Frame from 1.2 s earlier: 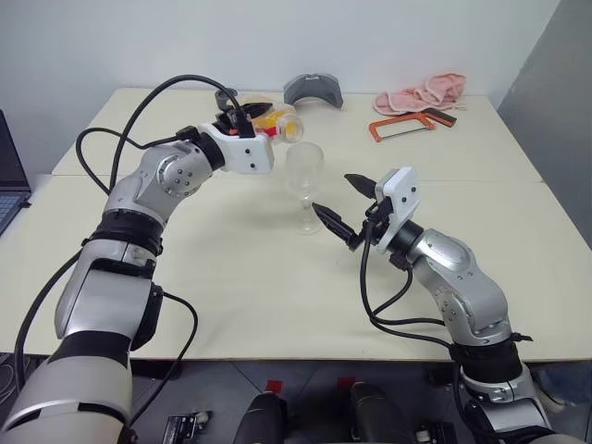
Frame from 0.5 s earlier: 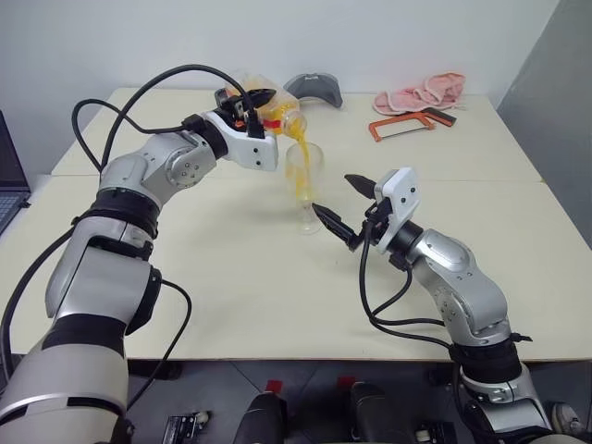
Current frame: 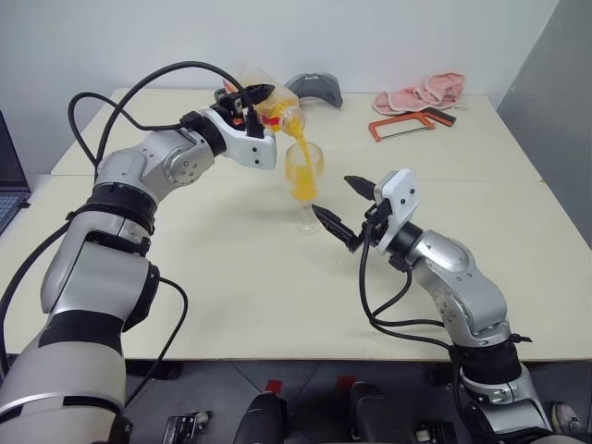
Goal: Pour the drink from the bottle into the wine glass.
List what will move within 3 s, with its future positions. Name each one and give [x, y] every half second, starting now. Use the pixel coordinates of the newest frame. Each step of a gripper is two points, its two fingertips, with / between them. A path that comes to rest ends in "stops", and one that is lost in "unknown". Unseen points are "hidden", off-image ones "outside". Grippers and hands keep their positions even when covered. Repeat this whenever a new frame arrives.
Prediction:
clear plastic bottle of orange drink: [264, 97] [264, 98] [265, 96] [268, 103] [243, 124] [207, 168] [200, 187]
left gripper: [275, 86]/[255, 112] [276, 87]/[256, 113] [276, 85]/[256, 111] [273, 86]/[260, 115] [251, 115]/[228, 125] [218, 162]/[184, 165] [215, 185]/[178, 184]
right gripper: [343, 177]/[312, 204] [343, 177]/[312, 204] [343, 179]/[312, 206] [343, 179]/[312, 206] [330, 192]/[303, 225] [305, 204]/[283, 243] [295, 205]/[273, 243]

